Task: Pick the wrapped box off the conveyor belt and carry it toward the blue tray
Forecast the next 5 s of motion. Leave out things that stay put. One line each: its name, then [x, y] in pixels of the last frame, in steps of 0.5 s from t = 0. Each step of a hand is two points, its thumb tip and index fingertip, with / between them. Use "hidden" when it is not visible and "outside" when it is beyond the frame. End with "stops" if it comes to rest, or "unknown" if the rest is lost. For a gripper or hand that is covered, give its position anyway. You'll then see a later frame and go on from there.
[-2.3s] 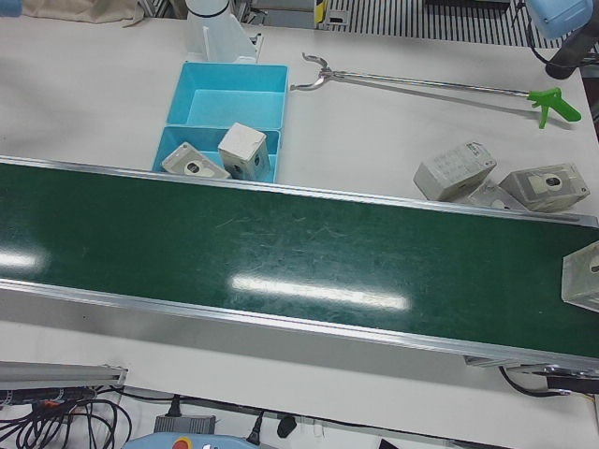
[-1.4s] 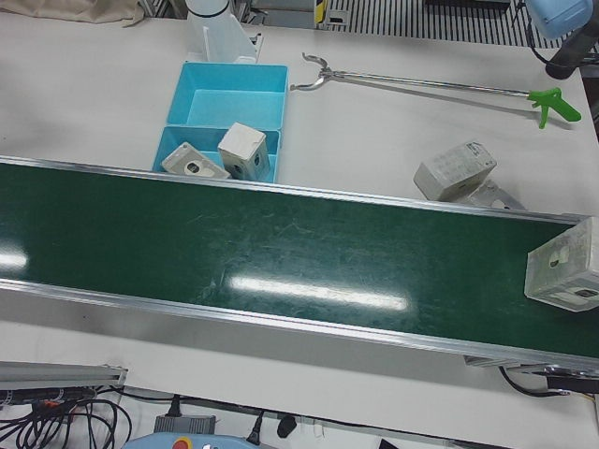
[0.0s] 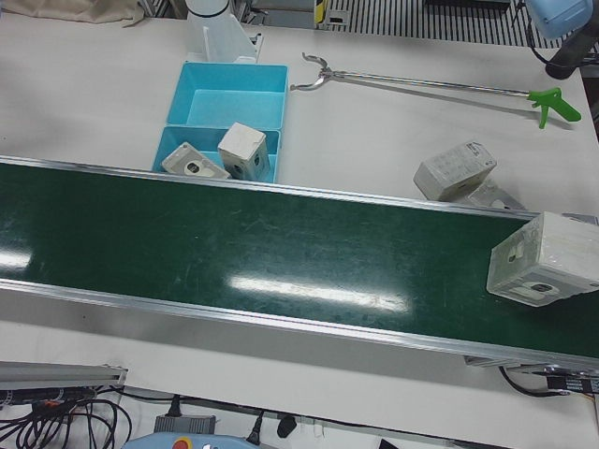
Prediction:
white plastic-wrapped box: [542, 259] [517, 256] [496, 254] [479, 252] [462, 250] [445, 248] [424, 246] [402, 243] [387, 241] [363, 239] [341, 235]

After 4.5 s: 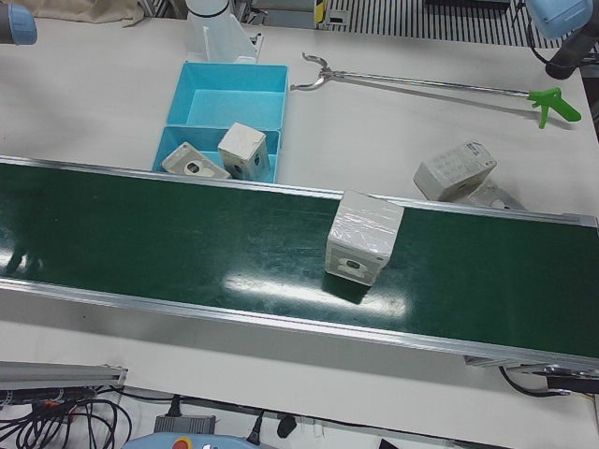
white plastic-wrapped box: [363, 239] [341, 235] [319, 234] [299, 231] [281, 229] [265, 227] [250, 225] [231, 223] [208, 221] [190, 219] [172, 217]

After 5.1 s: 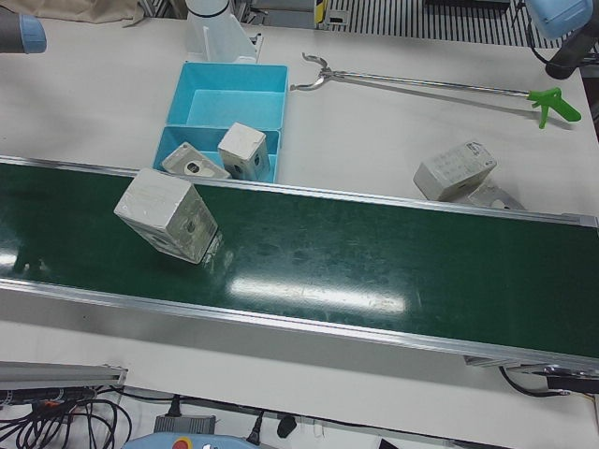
white plastic-wrapped box: [168, 216] [152, 214] [135, 212] [118, 210] [101, 208] [84, 206] [69, 204] [53, 201] [39, 199] [30, 197] [14, 167]
five-fingered robot hand: outside outside [14, 153]/[0, 230] [19, 153]/[3, 230] [23, 153]/[5, 231] [27, 153]/[8, 231] [29, 153]/[10, 231] [31, 153]/[12, 230] [31, 153]/[14, 228] [25, 151]/[16, 220] outside

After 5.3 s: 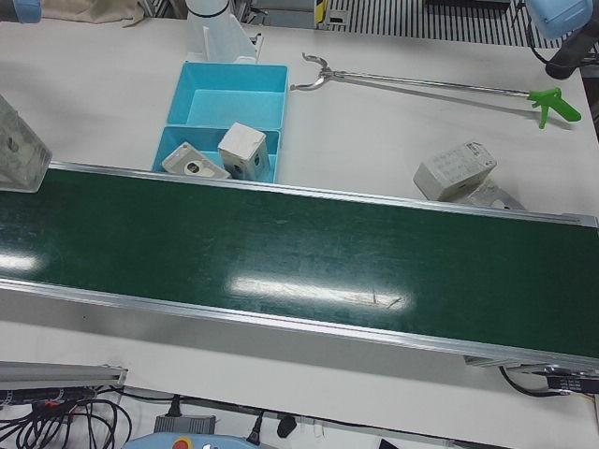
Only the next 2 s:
white plastic-wrapped box: [3, 145] [53, 124] [103, 103] [150, 92] [184, 124]
five-fingered robot hand: outside outside outside [139, 57]/[129, 100] [163, 62]/[159, 113]

